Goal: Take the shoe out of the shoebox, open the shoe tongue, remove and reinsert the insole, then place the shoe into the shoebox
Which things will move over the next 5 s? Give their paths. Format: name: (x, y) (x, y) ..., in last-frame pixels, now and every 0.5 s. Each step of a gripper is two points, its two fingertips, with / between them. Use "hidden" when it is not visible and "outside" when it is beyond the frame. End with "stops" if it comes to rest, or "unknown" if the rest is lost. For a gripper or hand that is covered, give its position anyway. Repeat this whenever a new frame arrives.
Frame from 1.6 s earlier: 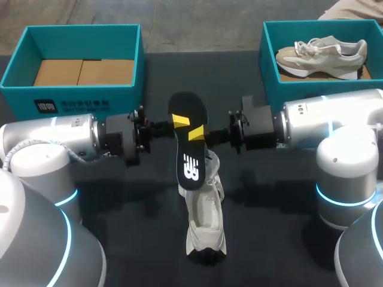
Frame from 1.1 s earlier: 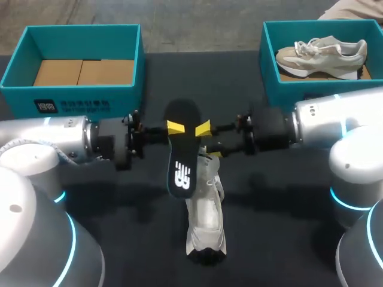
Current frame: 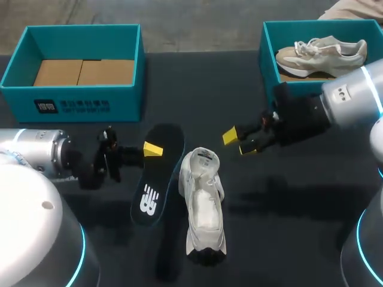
black insole with blue underside: (159, 173) (158, 190) (156, 206) (157, 217) (163, 223) (174, 230) (185, 238) (191, 238) (193, 235) (194, 230) (196, 229)
robot's left gripper: (162, 154)/(162, 156) (160, 177)/(160, 180) (155, 184)/(155, 186) (164, 197)/(163, 199) (166, 202)/(166, 205) (177, 211)/(176, 214) (186, 223)/(186, 226) (194, 226)/(194, 229) (194, 227)/(194, 230) (194, 225)/(194, 228) (196, 222)/(196, 224)
robot's right gripper: (225, 142)/(240, 150) (243, 170)/(260, 160) (245, 174)/(263, 159) (250, 195)/(258, 167) (259, 202)/(263, 172) (257, 222)/(260, 189) (255, 225)/(258, 192) stops

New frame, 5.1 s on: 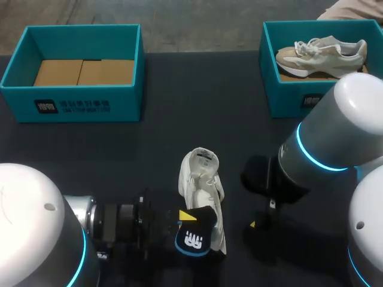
black insole with blue underside: (197, 228) (196, 229) (196, 230) (197, 232) (199, 234) (202, 236) (203, 237) (203, 237) (203, 236) (201, 233) (200, 230)
robot's left gripper: (195, 221)/(195, 224) (195, 221)/(195, 223) (194, 220)/(194, 222) (198, 224)/(198, 227) (203, 226)/(203, 229) (206, 225)/(205, 228) (207, 228)/(207, 231) (207, 229)/(207, 232) (206, 227)/(206, 230) (204, 225)/(204, 228) (202, 222)/(202, 224)

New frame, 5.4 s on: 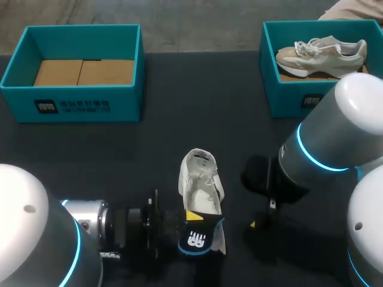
black insole with blue underside: (200, 228) (201, 225) (202, 221) (203, 217) (204, 214) (205, 215) (205, 217) (206, 220) (207, 220) (209, 218) (211, 216)
robot's left gripper: (202, 221)/(202, 223) (202, 217)/(202, 220) (203, 216)/(203, 218) (202, 213)/(202, 215) (203, 211)/(203, 213) (203, 211)/(203, 213) (201, 209)/(201, 215) (202, 207)/(202, 218) (207, 209)/(206, 218) (211, 209)/(210, 219) (214, 214)/(214, 216)

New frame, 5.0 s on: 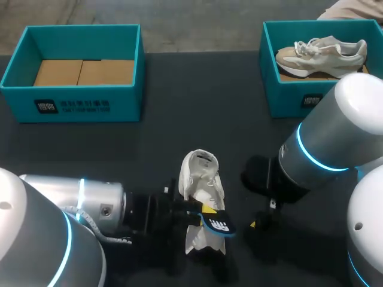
black insole with blue underside: (211, 216) (207, 213) (205, 212) (205, 213) (206, 212) (207, 210) (207, 207) (206, 207) (204, 205) stops
robot's left gripper: (214, 214)/(214, 216) (210, 213)/(210, 216) (207, 212)/(207, 214) (207, 210)/(206, 212) (208, 209)/(208, 213) (209, 207)/(209, 215) (213, 211)/(213, 214) (211, 213)/(211, 216) (208, 212)/(208, 214) (207, 208)/(207, 210) (210, 206)/(209, 215)

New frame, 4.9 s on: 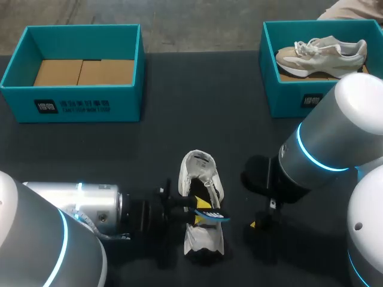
robot's left gripper: (209, 209)/(209, 213) (209, 207)/(208, 215) (209, 215)/(208, 217) (207, 215)/(206, 217) (204, 211)/(203, 213) (208, 205)/(206, 219) (213, 208)/(210, 222) (212, 214)/(212, 216) (206, 216)/(206, 218) (205, 210)/(205, 212) (210, 206)/(207, 218)

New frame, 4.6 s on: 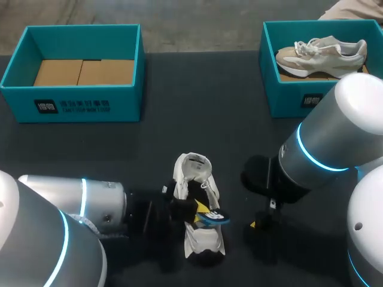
robot's left gripper: (207, 212)/(207, 213) (210, 205)/(207, 218) (210, 209)/(208, 220) (207, 217)/(207, 219) (207, 216)/(206, 218) (205, 205)/(201, 220) (206, 210)/(203, 221) (204, 214)/(204, 215) (203, 213)/(202, 214) (208, 210)/(207, 213) (210, 206)/(208, 219)

